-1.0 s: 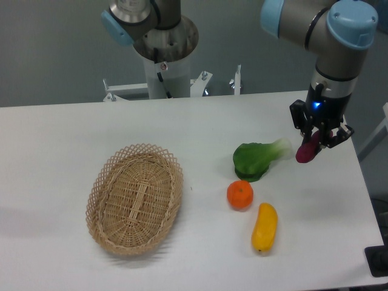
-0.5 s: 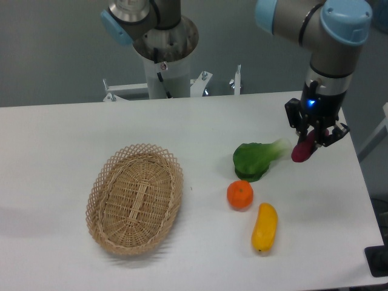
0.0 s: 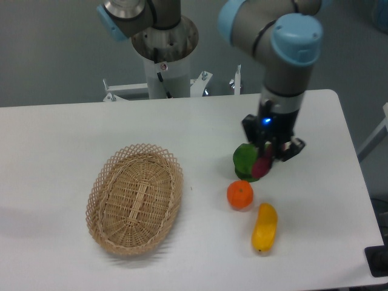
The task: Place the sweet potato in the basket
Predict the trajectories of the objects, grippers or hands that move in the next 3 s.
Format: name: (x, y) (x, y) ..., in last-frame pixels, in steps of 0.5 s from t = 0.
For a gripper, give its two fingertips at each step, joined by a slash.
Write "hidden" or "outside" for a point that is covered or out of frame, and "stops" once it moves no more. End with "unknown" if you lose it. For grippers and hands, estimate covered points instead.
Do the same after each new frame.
purple sweet potato: (264, 162) (196, 182) (175, 189) (155, 195) (139, 201) stops
gripper: (270, 163)/(261, 158) (203, 183)/(194, 178) (155, 192)/(147, 188) (145, 199)/(137, 195) (146, 205)/(125, 191) (169, 210)/(140, 197) (251, 189)/(217, 177)

